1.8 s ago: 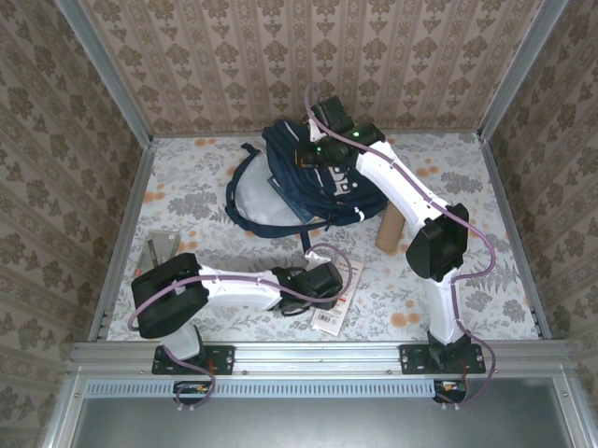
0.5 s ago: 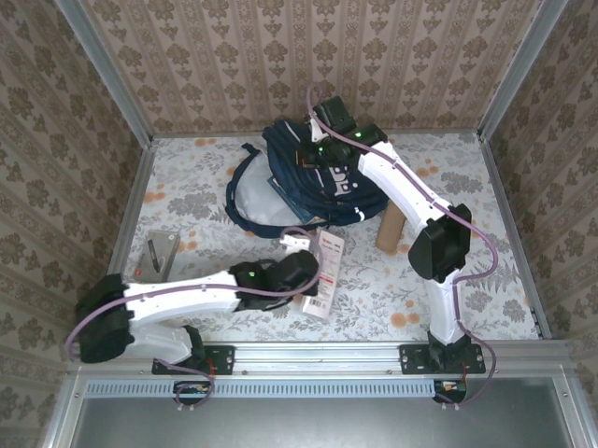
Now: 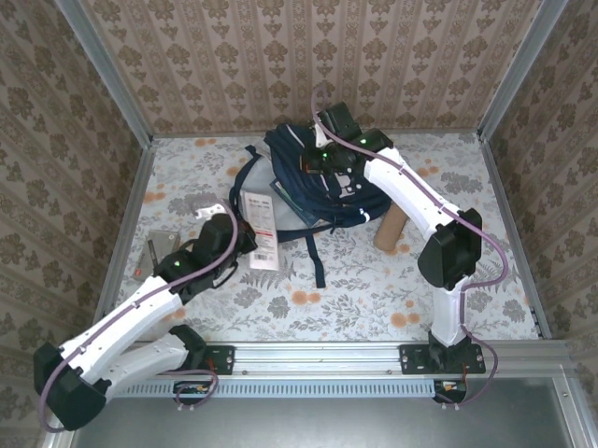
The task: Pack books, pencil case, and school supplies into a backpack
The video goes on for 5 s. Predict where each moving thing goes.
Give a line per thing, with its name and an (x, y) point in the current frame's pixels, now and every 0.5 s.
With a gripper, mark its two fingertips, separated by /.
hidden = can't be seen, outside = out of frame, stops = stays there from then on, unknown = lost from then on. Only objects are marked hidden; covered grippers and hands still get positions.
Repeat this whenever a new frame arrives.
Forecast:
navy blue backpack: (309, 186) (314, 188) (316, 189) (316, 189) (317, 189) (315, 189) (315, 189) (313, 191) (311, 193) (308, 196) (306, 198)
white book with barcode: (261, 231) (261, 211) (261, 201) (268, 201) (274, 203) (275, 203) (275, 204) (275, 206) (274, 208) (272, 211) (271, 213)
left gripper: (256, 237)/(253, 244) (255, 212)/(253, 218) (255, 200)/(253, 206) (263, 198)/(261, 204) (266, 192)/(268, 204) (254, 204)/(259, 218) (252, 220)/(258, 232) (252, 227)/(257, 238) (251, 231)/(256, 243) (249, 236)/(255, 247) (205, 229)/(216, 242)
right gripper: (301, 159)/(302, 170) (298, 162)/(299, 173) (295, 164)/(296, 176) (293, 166)/(294, 178) (291, 167)/(292, 178) (291, 168)/(292, 179) (290, 168)/(291, 179) (289, 169)/(290, 180) stops

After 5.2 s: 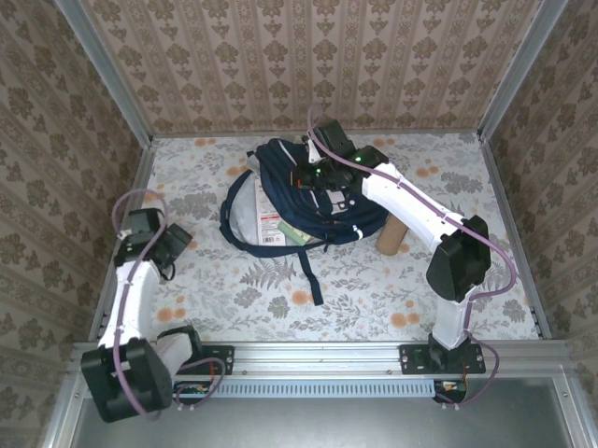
grey notebook with pen picture: hidden (158, 258) (164, 259) (165, 259) (165, 259) (168, 258) (174, 255) (180, 253) (195, 247) (223, 234) (251, 221)
left gripper: (176, 224)/(192, 238) (150, 219)/(168, 230) (168, 222)/(186, 231) (184, 214)/(200, 228) (155, 220)/(172, 234) (162, 224)/(177, 236) (176, 227)/(189, 241) (190, 231)/(200, 245) (208, 228)/(216, 243) (234, 218)/(239, 231) (260, 208)/(263, 219)

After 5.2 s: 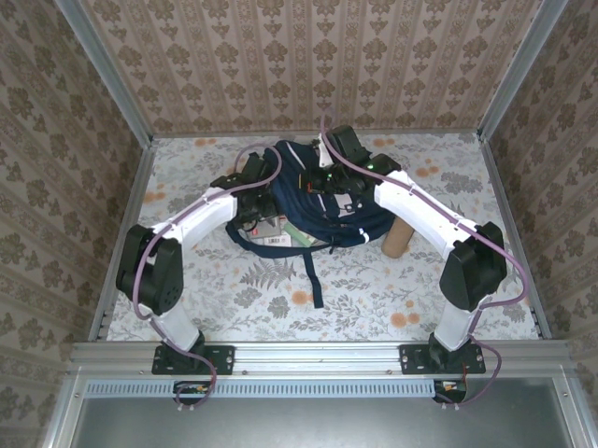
navy blue backpack: (311, 199) (312, 199) (313, 199) (313, 199) (313, 199) (313, 199) (313, 199) (313, 199) (314, 194) (318, 181) (318, 181)
grey notebook with pen picture: (263, 216) (263, 219) (263, 220) (263, 221) (263, 221) (263, 221) (263, 221) (262, 220) (262, 213) (266, 195) (267, 196)
brown pencil case: (400, 233) (400, 233) (400, 233) (400, 233) (400, 234) (402, 236) (345, 248) (296, 252) (283, 227) (284, 206) hidden
left gripper: (270, 203)/(272, 214) (268, 198)/(272, 210) (267, 196)/(272, 209) (267, 199)/(271, 212) (267, 201)/(271, 215) (267, 201)/(271, 215) (269, 193)/(273, 209) (271, 187)/(275, 204) (270, 184)/(274, 202) (257, 183)/(263, 201) (250, 154)/(259, 172)
right gripper: (300, 176)/(301, 188) (333, 176)/(330, 194) (370, 195)/(363, 213) (386, 213)/(379, 231) (387, 221)/(381, 237) (389, 227)/(381, 243) (335, 250)/(334, 267) (287, 263)/(292, 281) (272, 237)/(276, 255) (275, 219)/(278, 237) (281, 225)/(284, 243)

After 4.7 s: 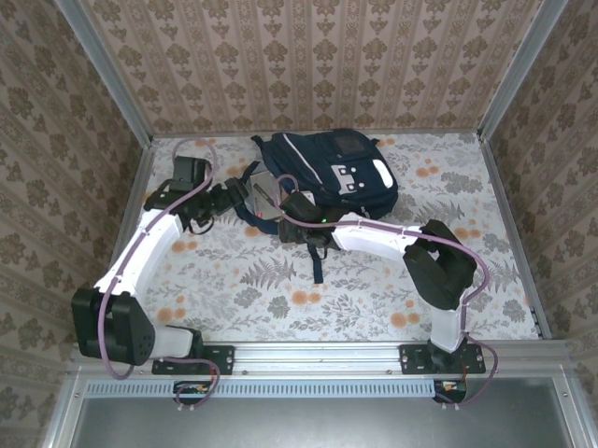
navy blue backpack: (318, 181) (318, 181) (318, 181) (322, 194) (328, 203) (331, 205) (327, 200) (324, 195) stops
grey notebook with pen picture: (266, 195) (267, 197) (268, 199) (292, 225) (310, 241) (318, 244) (317, 238) (317, 232) stops
left gripper: (238, 178)/(248, 197) (258, 137)/(267, 156) (251, 144)/(260, 162) (265, 175)/(273, 192) (284, 186)/(292, 203) (295, 185)/(302, 202) (293, 191)/(299, 207) (291, 197)/(296, 213) (290, 198)/(297, 213) (278, 180)/(283, 195) (281, 169)/(284, 183)
right gripper: (278, 223)/(281, 242) (283, 227)/(286, 245) (290, 225)/(292, 243) (321, 222)/(322, 241) (333, 223)/(333, 242) (330, 224)/(330, 242) (332, 223)/(331, 241) (333, 222)/(333, 240) (343, 226)/(341, 244) (343, 237)/(337, 252) (339, 237)/(333, 250)

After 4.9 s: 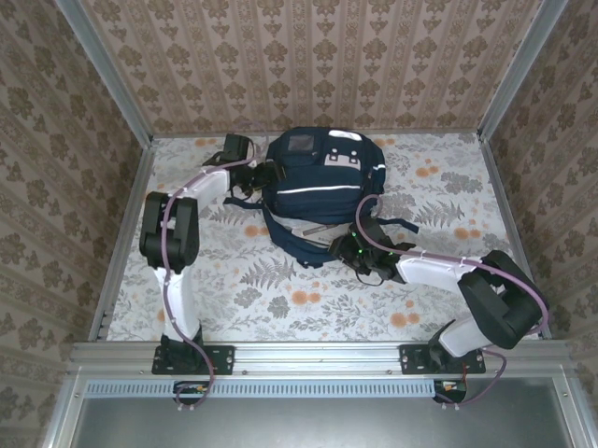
left gripper: (280, 163)/(284, 178) (282, 189)/(286, 203) (283, 215)/(287, 228) (278, 232)/(283, 245) (267, 220)/(273, 234) (272, 213)/(278, 227) (267, 205)/(274, 219) (266, 202)/(273, 214) (270, 206)/(276, 216) (278, 215)/(281, 223) (278, 215)/(281, 223)
right gripper: (335, 239)/(329, 252) (354, 227)/(348, 240) (373, 216)/(368, 229) (385, 211)/(380, 225) (361, 233)/(357, 251) (327, 246)/(327, 265) (303, 248)/(304, 268) (293, 249)/(294, 267) (286, 247)/(286, 262) (280, 240)/(277, 252) (272, 236)/(268, 248)

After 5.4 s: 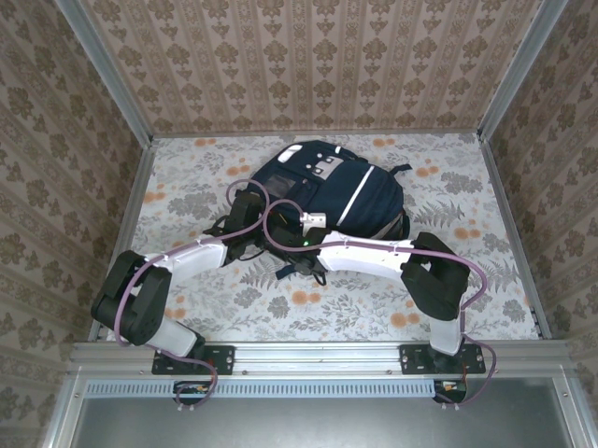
left gripper: (278, 215)/(281, 223) (278, 215)/(282, 223) (278, 214)/(282, 222) (284, 215)/(289, 223) stops
right gripper: (271, 235)/(267, 246) (275, 238)/(271, 249) (295, 237)/(291, 246) (302, 235)/(298, 244) (290, 243)/(286, 252) (283, 240)/(279, 249) (280, 239)/(277, 248) (292, 240)/(288, 249) (295, 236)/(291, 245) stops

